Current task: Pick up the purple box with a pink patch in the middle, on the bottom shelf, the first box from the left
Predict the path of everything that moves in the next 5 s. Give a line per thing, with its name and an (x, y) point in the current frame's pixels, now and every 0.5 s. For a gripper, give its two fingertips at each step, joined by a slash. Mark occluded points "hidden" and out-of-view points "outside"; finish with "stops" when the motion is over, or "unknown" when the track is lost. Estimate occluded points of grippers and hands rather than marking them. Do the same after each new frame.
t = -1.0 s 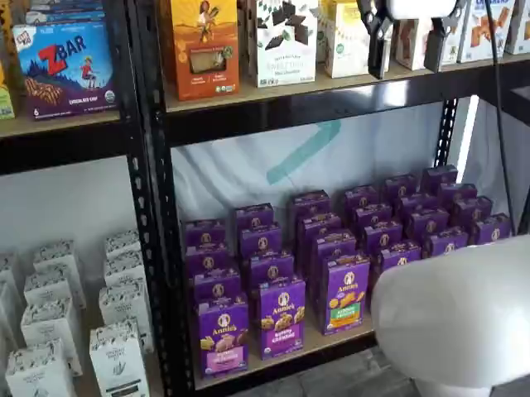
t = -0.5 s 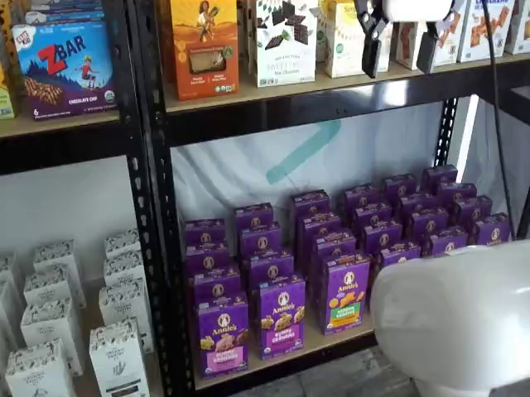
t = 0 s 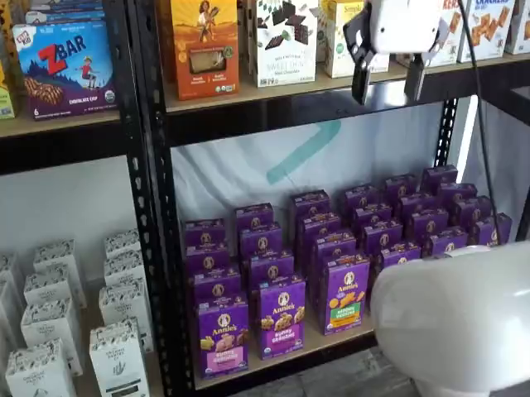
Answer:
white two-finger gripper with black fingers: (360, 103)/(412, 99) (349, 144)/(400, 139) (338, 185)/(387, 179) (328, 224)/(374, 217) (318, 255)/(362, 249) (311, 284)/(353, 276) (302, 310)/(343, 302) (297, 323)/(338, 314) (292, 336)/(333, 327) (288, 346)/(328, 336) (287, 343)/(325, 334)

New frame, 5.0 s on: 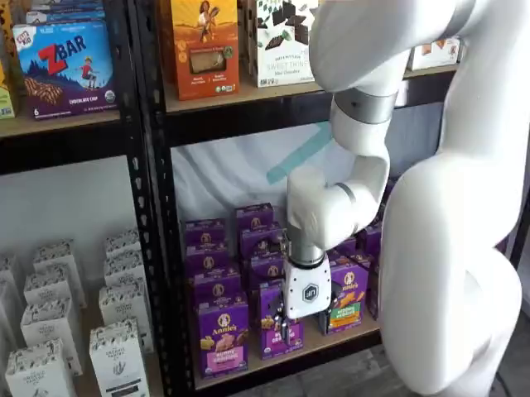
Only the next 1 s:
white two-finger gripper with black fingers: (287, 343)/(325, 334) (273, 332)/(313, 323) (257, 323)/(295, 315)

